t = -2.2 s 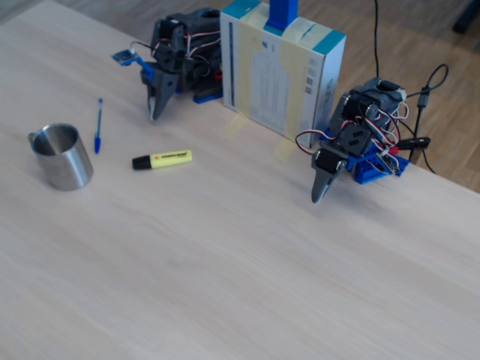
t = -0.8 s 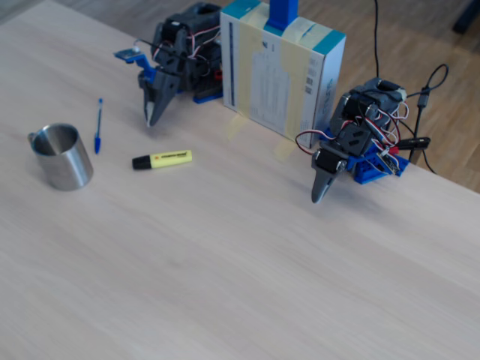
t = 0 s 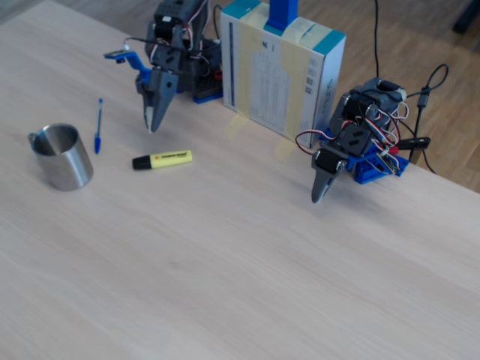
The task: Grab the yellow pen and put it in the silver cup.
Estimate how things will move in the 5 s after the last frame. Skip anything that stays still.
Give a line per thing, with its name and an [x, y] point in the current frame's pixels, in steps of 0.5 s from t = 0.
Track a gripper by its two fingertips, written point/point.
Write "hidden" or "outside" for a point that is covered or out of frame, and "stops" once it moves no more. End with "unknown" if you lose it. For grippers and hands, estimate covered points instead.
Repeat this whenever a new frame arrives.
gripper: [152, 133]/[151, 132] [152, 133]/[140, 132] [149, 153]/[137, 152] [143, 160]/[132, 160] [140, 163]/[130, 162] [149, 167]/[127, 165] [154, 172]/[129, 170] [156, 173]/[132, 172] [157, 173]/[133, 171] [159, 173]/[135, 171] [167, 175]/[142, 173]

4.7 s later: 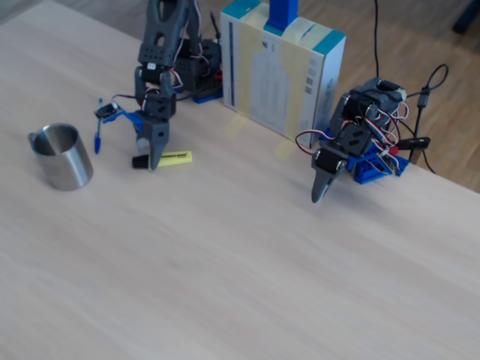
gripper: [161, 173]/[136, 172] [167, 175]/[143, 173] [167, 170]/[143, 168] [165, 170]/[141, 168] [162, 169]/[139, 167] [162, 169]/[139, 167] [162, 169]/[139, 166] [162, 169]/[139, 166] [162, 169]/[139, 166] [162, 168]/[143, 166] [161, 168]/[152, 167]

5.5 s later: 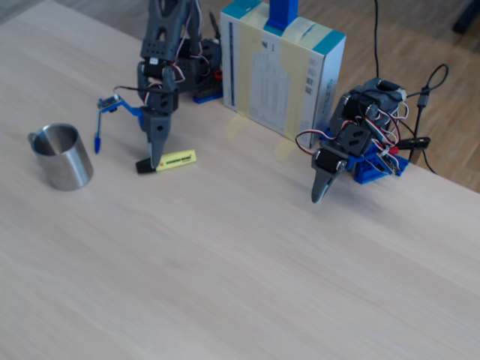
yellow highlighter pen: [166, 161] [166, 161] [166, 159] [166, 157] [168, 153] [169, 149] [165, 147] [146, 138] [122, 123] [89, 102] [61, 86]
gripper: [162, 168]/[157, 167] [162, 168]/[158, 167] [161, 168]/[157, 167] [160, 166]/[155, 165] [159, 160]/[154, 160] [161, 154]/[156, 154] [159, 151]/[154, 150] [148, 136]/[142, 134] [126, 120]/[120, 116] [88, 88]/[83, 83] [52, 75]/[48, 69]

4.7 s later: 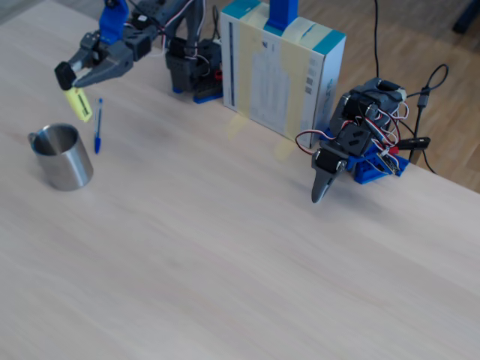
yellow highlighter pen: [73, 92] [53, 83] [44, 92] [44, 102] [43, 113] [48, 127] [50, 134] [52, 138] [53, 143] [55, 147] [54, 149]
gripper: [69, 82]/[65, 76] [47, 73]/[43, 67] [37, 83]/[33, 77] [34, 90]/[30, 85] [33, 104]/[29, 99] [37, 122]/[33, 117] [38, 128]/[35, 123] [42, 136]/[39, 132] [43, 138]/[40, 134] [46, 144]/[42, 140] [45, 145]/[38, 138]

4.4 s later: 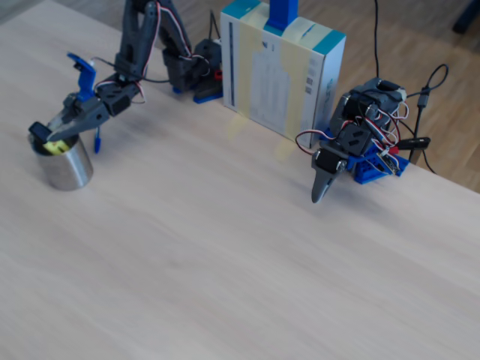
gripper: [45, 141]/[41, 137] [46, 145]/[42, 140] [46, 143]/[21, 114] [51, 143]/[18, 106] [51, 128]/[18, 87] [80, 102]/[48, 62] [96, 99]/[64, 62] [120, 114]/[83, 89] [149, 122]/[116, 113] [156, 123]/[144, 121] [155, 121]/[155, 121]

